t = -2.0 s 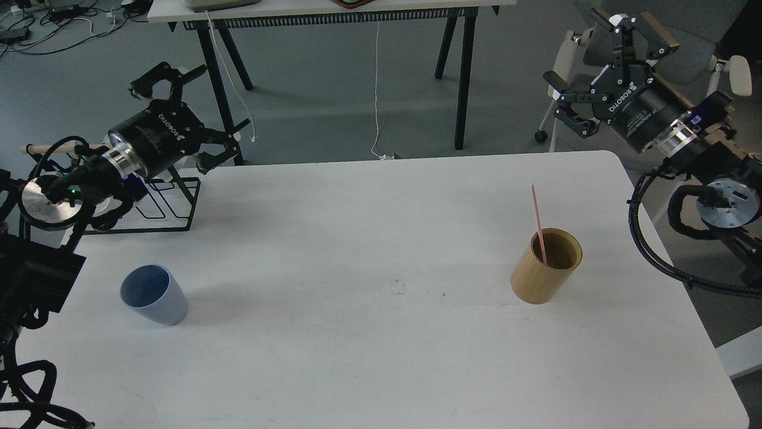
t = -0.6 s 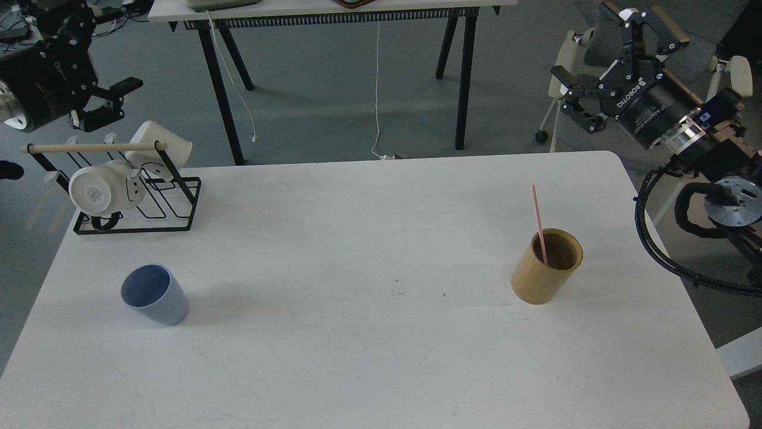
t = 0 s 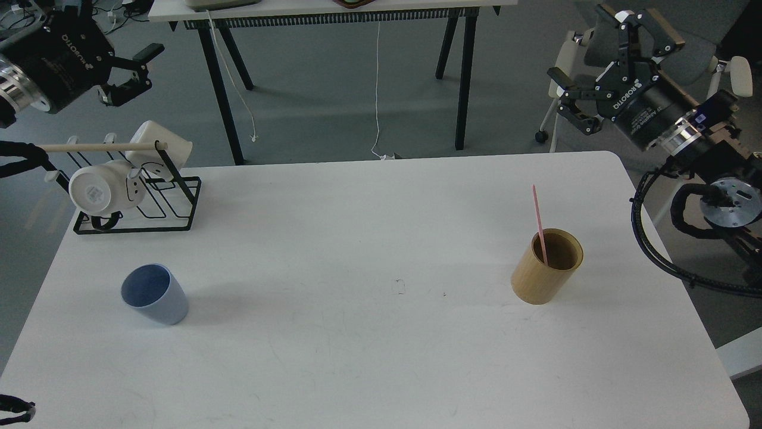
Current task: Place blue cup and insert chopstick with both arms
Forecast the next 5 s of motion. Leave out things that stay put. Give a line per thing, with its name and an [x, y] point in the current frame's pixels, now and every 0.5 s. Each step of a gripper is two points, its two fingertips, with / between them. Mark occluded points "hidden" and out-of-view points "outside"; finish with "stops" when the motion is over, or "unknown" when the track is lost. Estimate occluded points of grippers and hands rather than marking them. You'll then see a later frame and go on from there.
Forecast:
blue cup: [155, 294] [155, 294] [155, 294] [155, 294] [155, 294] [155, 294] [155, 294] [155, 294] [180, 276] [239, 225] [372, 224]
robot's left gripper: outside/[163, 51] outside/[117, 29] [147, 65]/[127, 92] [129, 241]/[86, 224] [118, 287]/[75, 268] [144, 282]/[103, 266] [147, 283]/[114, 272] [153, 273]/[133, 265] [145, 277]/[145, 277] [194, 210]/[194, 210] [359, 193]/[359, 193]
robot's right gripper: [598, 10]/[554, 68] [602, 11]/[557, 69] [598, 20]/[554, 76] [600, 24]/[556, 80] [598, 25]/[555, 81] [599, 25]/[555, 81] [600, 24]/[556, 80] [599, 33]/[556, 88] [602, 34]/[559, 89] [628, 25]/[581, 80] outside/[709, 55]

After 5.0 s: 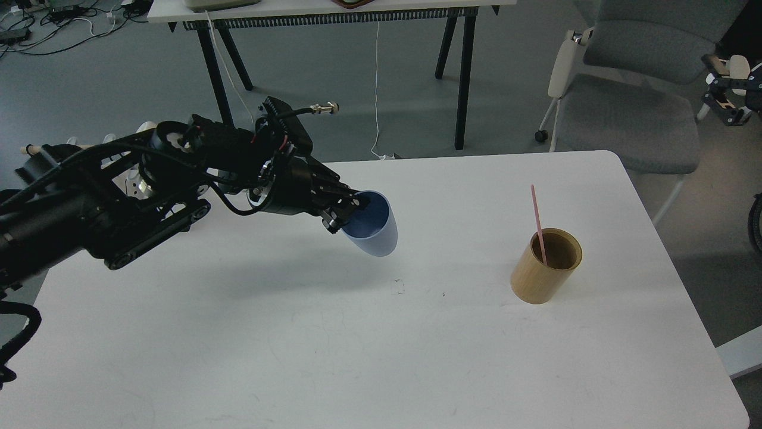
blue cup: [370, 223] [407, 256] [406, 261] stops
robot's left gripper: [355, 188]/[355, 188] [419, 240]/[419, 240] [399, 237]/[399, 236] [402, 242]/[397, 233] [430, 249]/[406, 217] [435, 110]/[407, 127] outside/[288, 44] [244, 24]/[274, 74] [247, 38]/[276, 86] [252, 40]/[281, 88] [253, 44]/[282, 92]
robot's right gripper: outside/[706, 54] outside/[726, 67] outside/[723, 70] outside/[721, 74] outside/[709, 87] [672, 11]/[649, 66] [530, 181]/[558, 171] [527, 212]/[556, 202] [518, 213]/[540, 207] [520, 221]/[534, 215] [521, 220]/[528, 216]

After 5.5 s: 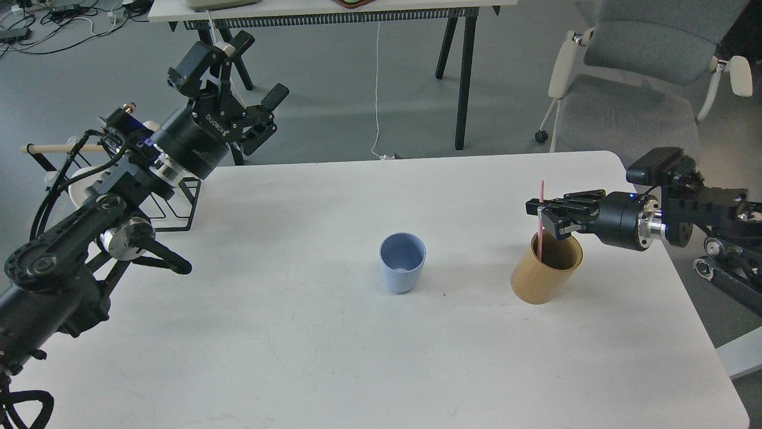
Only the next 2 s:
pink chopstick: [541, 232] [555, 194] [523, 119] [401, 175] [392, 209]
robot's left gripper: [257, 44]/[286, 92] [263, 50]/[291, 97] [247, 93]/[271, 135] [240, 116]/[262, 157] [241, 118]/[263, 158]
robot's right gripper: [529, 210]/[532, 208] [550, 174]/[552, 172] [509, 84]/[509, 84] [384, 150]/[384, 150] [375, 179]/[383, 169]

